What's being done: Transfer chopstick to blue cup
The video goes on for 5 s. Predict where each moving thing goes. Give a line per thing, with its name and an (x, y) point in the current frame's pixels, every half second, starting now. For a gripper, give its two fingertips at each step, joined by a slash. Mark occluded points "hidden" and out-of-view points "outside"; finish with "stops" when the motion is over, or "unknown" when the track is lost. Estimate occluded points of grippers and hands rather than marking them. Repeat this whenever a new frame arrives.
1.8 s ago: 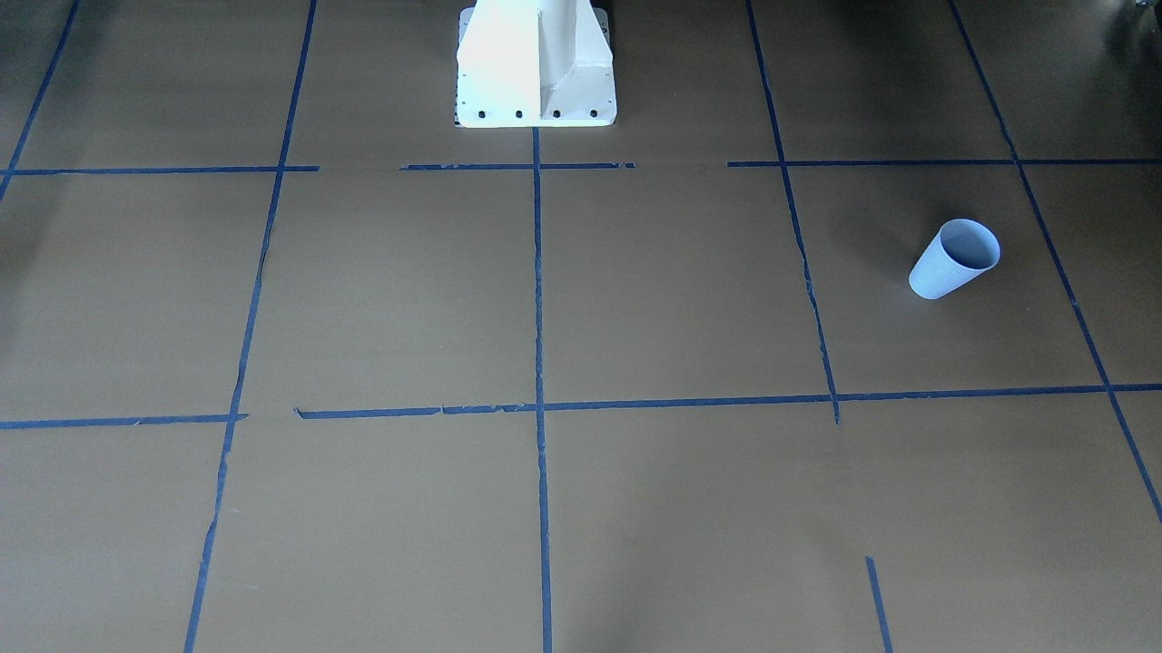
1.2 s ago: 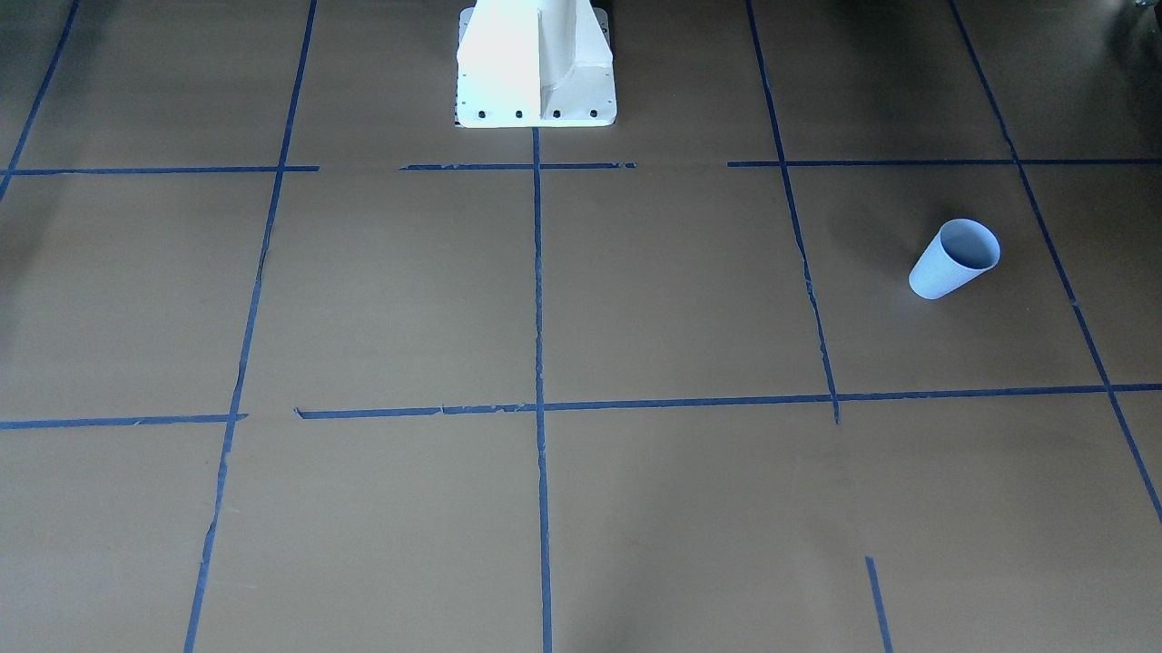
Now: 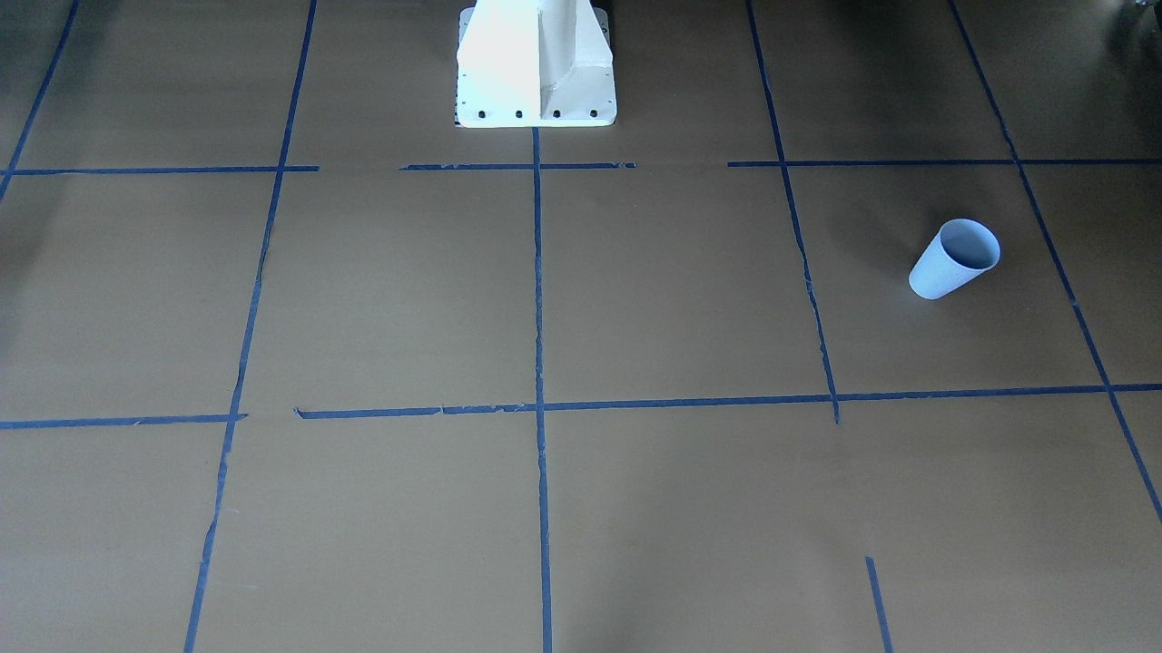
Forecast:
blue cup: (953, 259) (953, 259) (953, 259) (953, 259) (953, 259) (953, 259) (952, 260) (951, 254) (905, 238) (757, 233) (588, 253)
robot's left gripper: outside outside/(1159, 205) (1108, 220)/(1049, 221) (1057, 239)/(1000, 242) (1031, 244)/(974, 245) (1016, 254)/(959, 255) (992, 259)/(967, 260) (975, 252)/(973, 252) (959, 240)/(956, 240) (767, 223)/(764, 224) (606, 243)/(603, 244)

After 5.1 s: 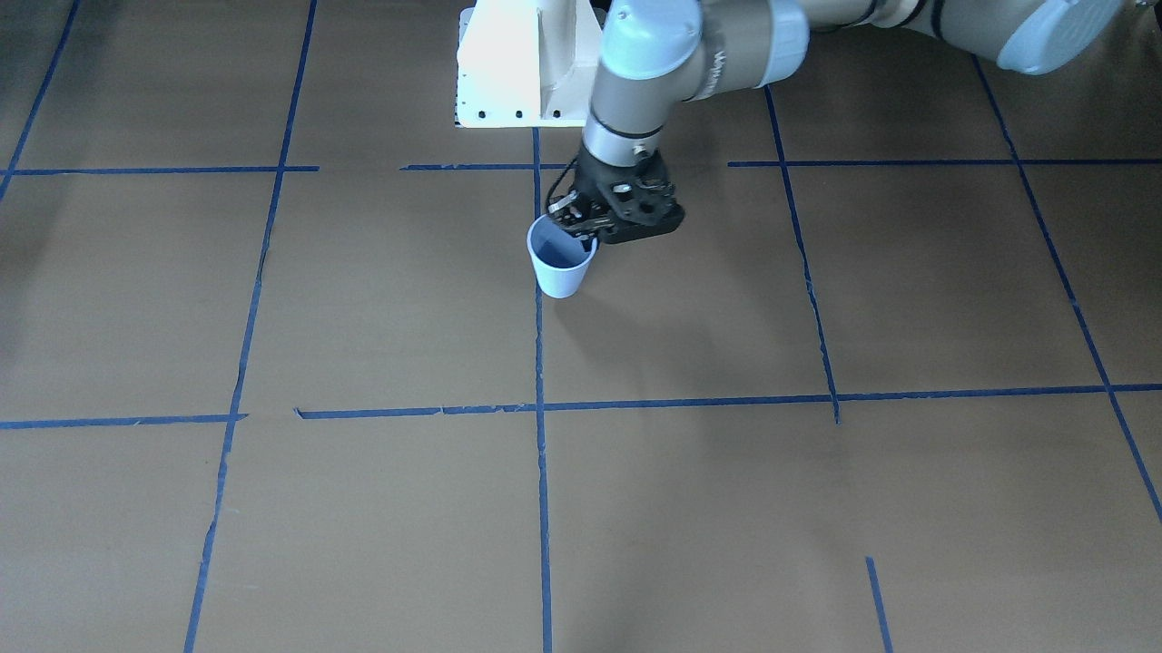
blue cup: (561, 256) (533, 269) (535, 272) stops
robot's left gripper: (589, 249)/(586, 249) (556, 263)/(553, 264) (560, 265)/(557, 266) (577, 266)/(552, 271) (597, 242)/(534, 254) (668, 192)/(601, 203) (735, 174)/(668, 188) (763, 173)/(698, 189) stops

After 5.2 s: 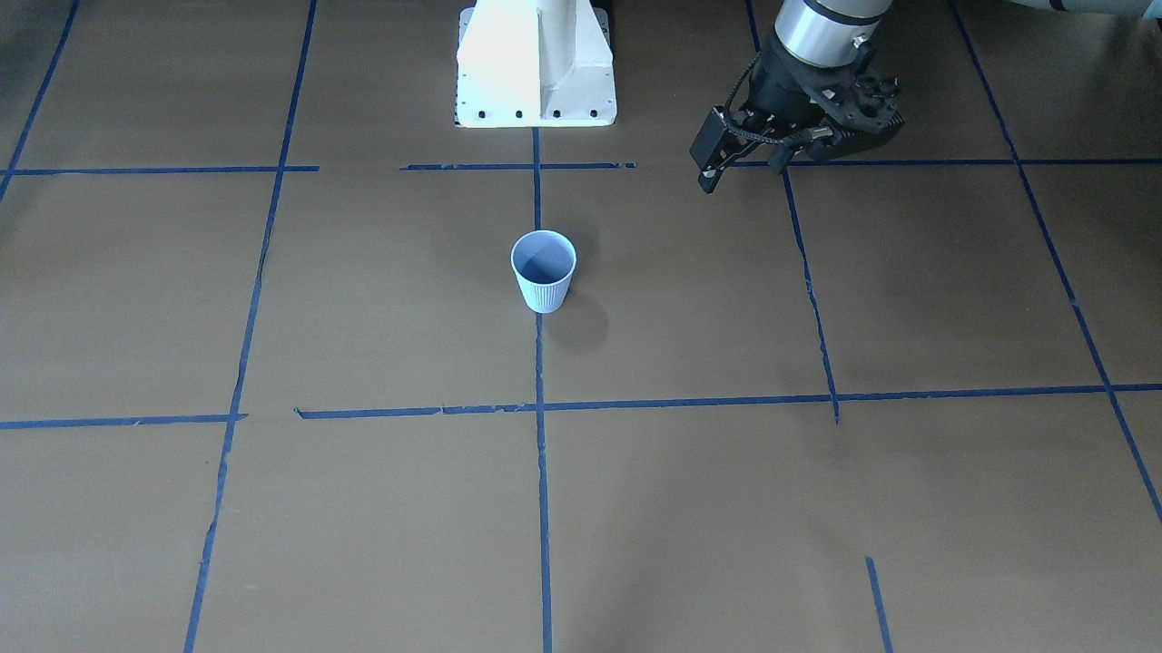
pink chopstick: hidden hidden hidden hidden hidden (344, 191) (480, 192) (527, 216) (534, 250) (541, 285) (541, 287)
robot's left gripper: (767, 175)/(702, 192) (767, 175)/(703, 192) (769, 174)/(704, 192) (809, 183)/(743, 198) (928, 210)/(853, 218) (1075, 223)/(993, 225) outside/(1104, 237) outside/(1115, 237) stops
robot's right gripper: outside outside outside outside outside (387, 201)/(377, 203) (530, 212)/(521, 213) (544, 247)/(536, 248) (538, 251)/(525, 252) (561, 235)/(494, 243) (411, 219)/(319, 234)

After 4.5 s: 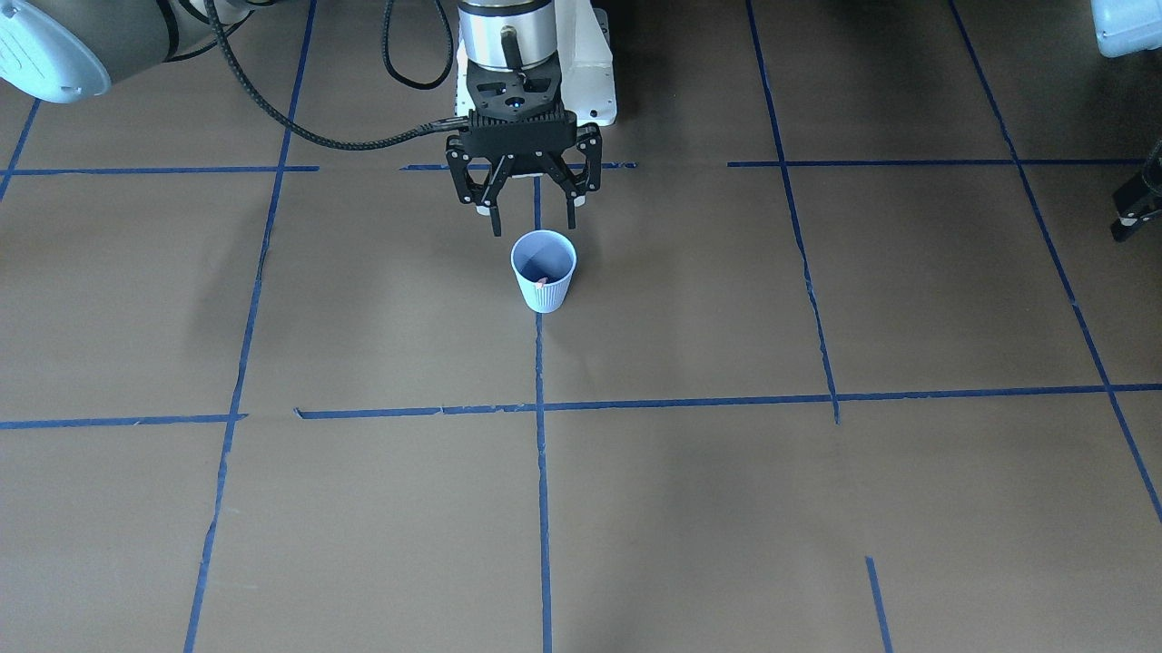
robot's left gripper: outside/(1115, 238) outside/(1126, 237) outside outside outside outside outside outside stops
robot's right gripper: (560, 233)/(490, 241) (395, 218)/(302, 235) (95, 236)/outside outside outside outside outside outside outside outside outside

